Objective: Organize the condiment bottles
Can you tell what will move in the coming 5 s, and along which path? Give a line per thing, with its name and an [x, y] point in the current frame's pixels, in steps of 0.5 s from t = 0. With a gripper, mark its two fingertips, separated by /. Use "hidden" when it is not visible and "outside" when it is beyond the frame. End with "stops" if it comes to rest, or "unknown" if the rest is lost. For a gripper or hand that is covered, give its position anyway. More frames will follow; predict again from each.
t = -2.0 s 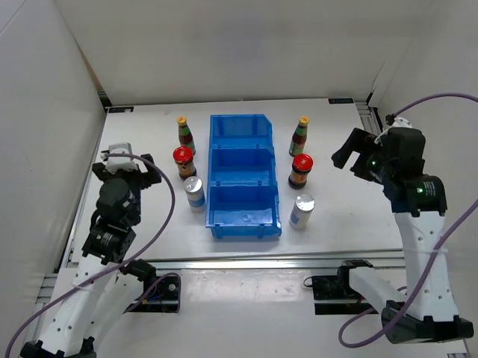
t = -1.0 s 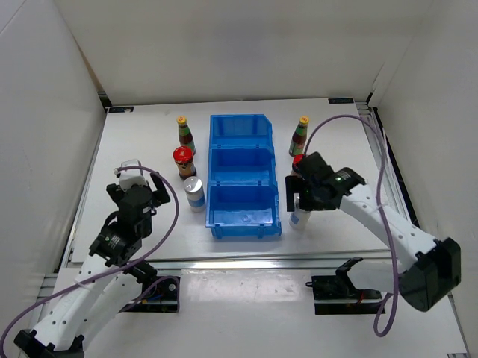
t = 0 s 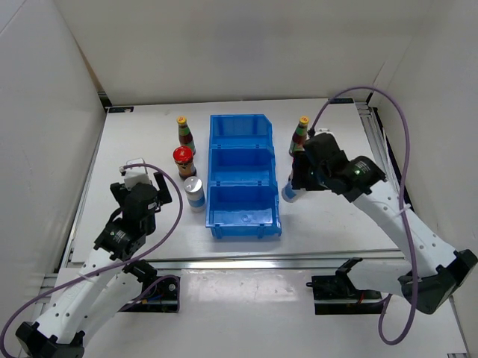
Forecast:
silver-lidded shaker with blue label: [294, 184] [269, 201] [265, 205] stops
silver-lidded shaker with blue label: [195, 194] [195, 194] [195, 194] [195, 194] [195, 194] [195, 194] [195, 194] [195, 194] [195, 194] [195, 194] [187, 181]
robot's left gripper: [133, 191]/[160, 184] [132, 191]/[160, 184] [139, 191]/[167, 186] [150, 182]/[178, 183] [153, 176]/[180, 178] [154, 175]/[182, 177] [167, 162]/[194, 166] [179, 168]/[204, 173] [184, 183]/[207, 187] [185, 188]/[203, 191] [176, 178]/[195, 180]
robot's right gripper: [293, 182]/[312, 182] [261, 195]/[279, 191] [253, 204]/[278, 197] [283, 154]/[316, 153] [363, 183]/[401, 189] [416, 217]/[448, 228] [393, 202]/[431, 210] [360, 187]/[397, 193] [350, 187]/[385, 192] stops

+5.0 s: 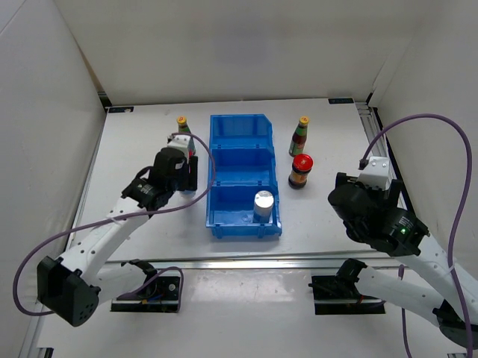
silver-lidded shaker with blue label: [187, 181] [217, 178] [226, 198] [230, 204] stops
red-lidded sauce jar: [300, 171] [300, 171] [300, 171] [300, 171] [300, 171] [300, 171] [300, 171] [300, 171] [300, 171] [300, 170] [288, 150]
robot's left gripper: [176, 174]/[195, 177] [206, 164]/[225, 169] [215, 188]/[233, 193] [217, 191]/[238, 197] [203, 172]/[229, 179] [148, 174]/[176, 174] [151, 172]/[179, 173] stops
robot's right gripper: [348, 187]/[383, 191] [348, 187]/[383, 191] [347, 188]/[382, 192] [345, 188]/[380, 191] [339, 185]/[373, 187] [308, 156]/[339, 154] [294, 152]/[319, 153] [286, 162]/[310, 163] [289, 168]/[311, 169] [292, 168]/[311, 169] [280, 149]/[300, 147]

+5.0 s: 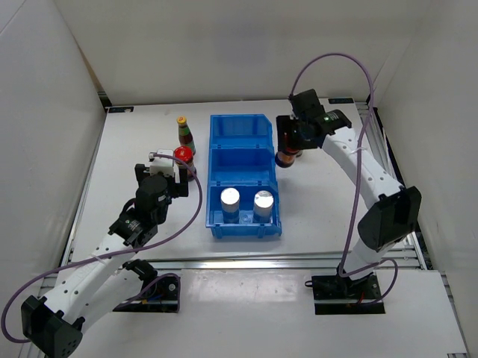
red-lidded sauce jar: [288, 150] [268, 155] [262, 163] [258, 166] stops
red-lidded sauce jar: [184, 163] [184, 163] [184, 163] [184, 163] [184, 163] [184, 163] [184, 163] [184, 163] [184, 163] [184, 163] [180, 148]
robot's left gripper: [154, 172]/[182, 174] [155, 173]/[182, 175] [155, 173]/[182, 175] [155, 173]/[182, 175] [158, 172]/[184, 172] [174, 150]/[198, 150] [174, 151]/[197, 150] [172, 155]/[195, 154] [174, 162]/[196, 160] [175, 161]/[193, 160] [171, 143]/[191, 142]
robot's right gripper: [280, 148]/[300, 147] [258, 153]/[277, 150] [254, 163]/[271, 160] [248, 162]/[271, 157] [286, 131]/[317, 129] [294, 161]/[324, 158] [299, 162]/[330, 159] [299, 164]/[329, 160] [299, 167]/[329, 162] [296, 168]/[325, 163] [294, 170]/[323, 165]

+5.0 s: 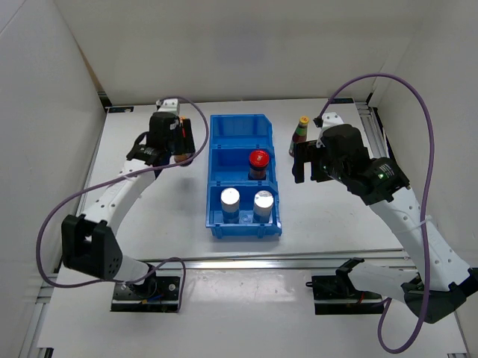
red-lidded sauce jar: [180, 148] [217, 145] [229, 163] [230, 167] stops
yellow-capped sauce bottle: [299, 137] [299, 137] [299, 137] [299, 137] [299, 137] [299, 137] [299, 137] [299, 137] [300, 137] [289, 124] [268, 121]
robot's left gripper: [171, 143]/[191, 142] [208, 136]/[228, 138] [221, 154]/[240, 158] [221, 162]/[240, 165] [220, 153]/[243, 157] [165, 138]/[193, 138] [144, 168]/[172, 168] [143, 167]/[171, 165] stops
robot's right gripper: [294, 170]/[323, 165] [294, 171]/[324, 166] [297, 171]/[326, 166] [301, 174]/[331, 170] [304, 173]/[334, 170] [303, 155]/[331, 156] [288, 138]/[312, 135] [287, 125]/[310, 122] [297, 122]/[307, 121] [290, 112]/[300, 110] [256, 102]/[265, 98]

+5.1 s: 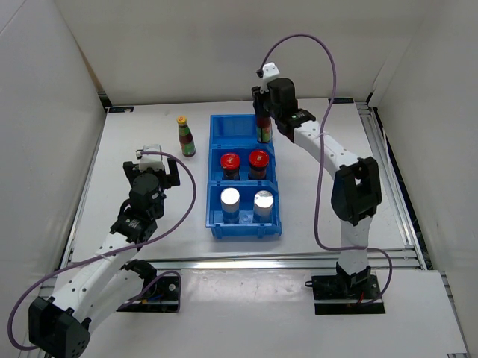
yellow-capped sauce bottle: [186, 137] [186, 137] [186, 137] [186, 137] [186, 137] [186, 137] [186, 137] [186, 137] [186, 136] [188, 127] [198, 97]
robot's left gripper: [142, 165]/[170, 163] [142, 165]/[170, 163] [142, 165]/[170, 163] [143, 165]/[171, 163] [144, 168]/[172, 165] [156, 147]/[181, 143] [173, 133]/[196, 132] [172, 128]/[193, 127] [178, 125]/[190, 124] [179, 111]/[191, 111] [192, 81]/[205, 82]
robot's right gripper: [255, 104]/[264, 101] [253, 118]/[261, 115] [251, 119]/[261, 116] [246, 111]/[266, 105] [276, 89]/[305, 87] [327, 149]/[354, 156] [326, 172]/[352, 178] [325, 179]/[349, 185] [324, 180]/[348, 187] stops

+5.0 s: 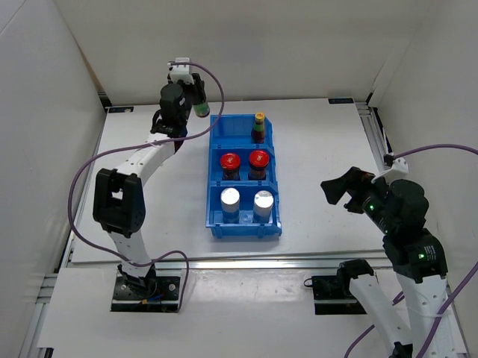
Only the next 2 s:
yellow-capped sauce bottle: [198, 97] [225, 111] [228, 125] [230, 129] [230, 130]
robot's left gripper: [190, 81]/[203, 81] [221, 93]/[233, 95] [223, 119]/[234, 121] [220, 114]/[241, 118] [216, 86]/[240, 91]

